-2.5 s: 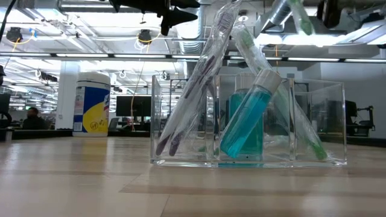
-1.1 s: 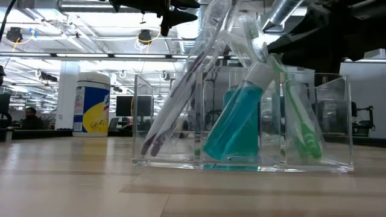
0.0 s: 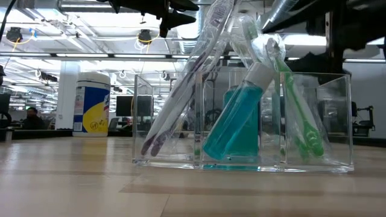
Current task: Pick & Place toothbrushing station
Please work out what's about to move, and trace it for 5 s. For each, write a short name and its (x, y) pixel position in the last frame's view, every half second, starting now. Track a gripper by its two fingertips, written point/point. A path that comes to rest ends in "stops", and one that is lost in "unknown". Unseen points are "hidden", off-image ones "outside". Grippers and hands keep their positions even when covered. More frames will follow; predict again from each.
robot's left gripper: (196, 19)/(198, 9) (196, 20)/(198, 10) (186, 70)/(189, 61) (191, 76)/(194, 67) stops
robot's right gripper: (262, 35)/(268, 70) (282, 20)/(288, 47) (309, 74)/(327, 93) (300, 112)/(322, 125) (268, 127)/(283, 139) (274, 116)/(290, 128) (285, 131)/(301, 143) (278, 129)/(291, 140) (280, 130)/(294, 142) (271, 141)/(283, 151) (263, 126)/(263, 126)

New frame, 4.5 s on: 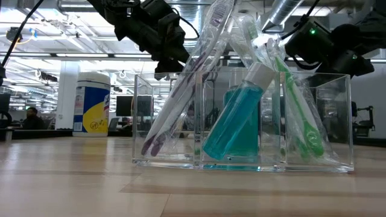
clear acrylic organizer: (243, 122) (243, 122) (243, 122) (243, 122) (243, 122) (243, 122) (243, 122) (244, 119) (235, 118) stops
blue mouthwash bottle: (238, 112) (238, 112) (238, 112) (238, 112) (238, 112) (238, 112) (238, 112) (219, 106) (195, 107) stops
blue mouthwash bottle: (241, 115) (241, 115) (241, 115) (241, 115) (241, 115) (241, 115) (241, 115) (235, 112) (225, 110) stops
wrapped purple toothbrush: (188, 77) (188, 77) (188, 77) (188, 77) (188, 77) (188, 77) (188, 77) (178, 73) (166, 71) stops
wrapped purple toothbrush: (194, 83) (194, 83) (194, 83) (194, 83) (194, 83) (194, 83) (194, 83) (189, 85) (177, 87) stops
wrapped green toothbrush: (273, 90) (273, 90) (273, 90) (273, 90) (273, 90) (273, 90) (273, 90) (271, 86) (259, 84) stops
wrapped green toothbrush: (294, 98) (294, 98) (294, 98) (294, 98) (294, 98) (294, 98) (294, 98) (294, 97) (285, 92) stops
wrapped green toothbrush: hidden hidden (296, 80) (314, 34) (282, 11) (295, 25) (308, 38) (316, 77) (315, 90) stops
robot's left gripper: (191, 74)/(193, 65) (191, 75)/(193, 65) (190, 75)/(193, 66) (190, 76)/(193, 67) (190, 76)/(193, 67) (190, 76)/(193, 67) (187, 82)/(190, 73) (184, 88)/(187, 79) (186, 86)/(188, 78) (187, 84)/(190, 75) (193, 51)/(196, 46)
robot's right gripper: (271, 141)/(283, 151) (263, 126)/(263, 126) (301, 55)/(301, 55) outside outside outside outside (295, 26)/(295, 26) (304, 24)/(305, 31) outside outside

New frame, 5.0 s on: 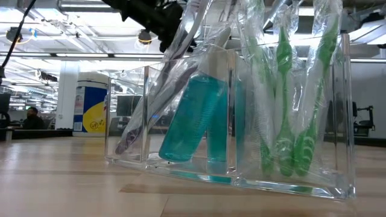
robot's left gripper: (193, 51)/(196, 46) (177, 80)/(179, 79) (187, 102)/(187, 103) (197, 107)/(197, 108) (191, 115)/(191, 116) (194, 112)/(195, 112) (202, 94)/(206, 90) (217, 72)/(218, 71) (203, 20)/(205, 12) (177, 24)/(179, 16) (164, 49)/(166, 41)
robot's right gripper: outside outside outside outside outside outside outside/(262, 7) (261, 18)/(263, 24) (281, 84)/(292, 96) (258, 114)/(275, 127) (264, 125)/(282, 134)

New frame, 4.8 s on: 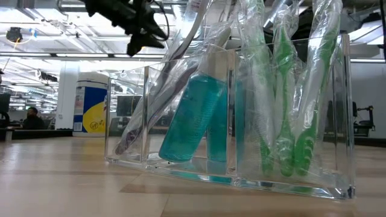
wrapped purple toothbrush: hidden hidden hidden hidden (206, 48) (204, 46) (201, 43) (198, 40) (198, 39) (198, 38) (197, 35)
robot's left gripper: (165, 46)/(167, 38) (165, 48)/(167, 40) (165, 48)/(167, 40) (166, 45)/(168, 37) (169, 27)/(167, 25) (179, 1)/(177, 3) (189, 23)/(187, 28) (189, 18)/(188, 23) (188, 16)/(188, 22) (193, 6)/(192, 10) (192, 9)/(192, 9)
robot's right gripper: (251, 119)/(268, 131) (258, 130)/(276, 139) (257, 140)/(272, 147) (233, 122)/(234, 123) (197, 21)/(197, 21) (193, 6)/(193, 6) (193, 2)/(193, 2) outside outside/(194, 0) outside outside

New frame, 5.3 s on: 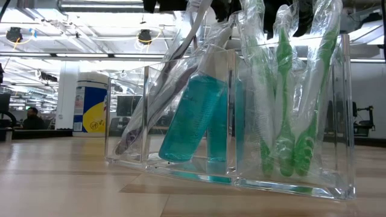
blue mouthwash bottle: (225, 110) (225, 110) (225, 110) (225, 110) (225, 110) (222, 110) (215, 110) stops
wrapped purple toothbrush: (195, 31) (188, 25) (175, 23) (162, 20) (153, 45) (147, 68) (138, 77) stops
robot's left gripper: (191, 10)/(191, 10) (190, 2)/(191, 1) outside outside (159, 16)/(159, 15) (155, 34)/(155, 33) (147, 46)/(146, 36) (144, 43)/(139, 14) (138, 20)/outside (165, 55)/(168, 43) (160, 74)/(163, 67)
robot's right gripper: outside outside (216, 19)/(219, 31) (270, 13)/(274, 19) (278, 12)/(281, 18) (277, 9)/(279, 15) (276, 7)/(278, 13) (275, 5)/(278, 11) (275, 3)/(277, 10) outside/(275, 6) outside/(273, 6)

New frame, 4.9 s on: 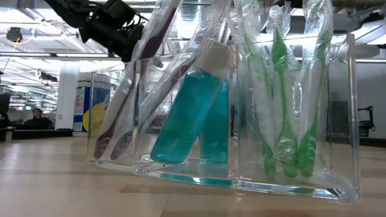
robot's left gripper: (160, 74)/(163, 67) (183, 88)/(186, 83) (185, 95)/(189, 92) (184, 109)/(188, 106) (189, 110)/(192, 105) (206, 93)/(205, 84) (204, 94)/(204, 86) (189, 90)/(192, 83) (179, 84)/(182, 78) (183, 83)/(186, 76) (184, 82)/(187, 76)
robot's right gripper: outside/(273, 5) (270, 3)/(273, 9) (267, 8)/(270, 14) (266, 12)/(268, 19) (265, 13)/(268, 19) (265, 12)/(267, 18) (263, 23)/(266, 29) (240, 80)/(240, 80) (225, 99)/(225, 99) (221, 114)/(221, 114) (228, 118)/(228, 118)

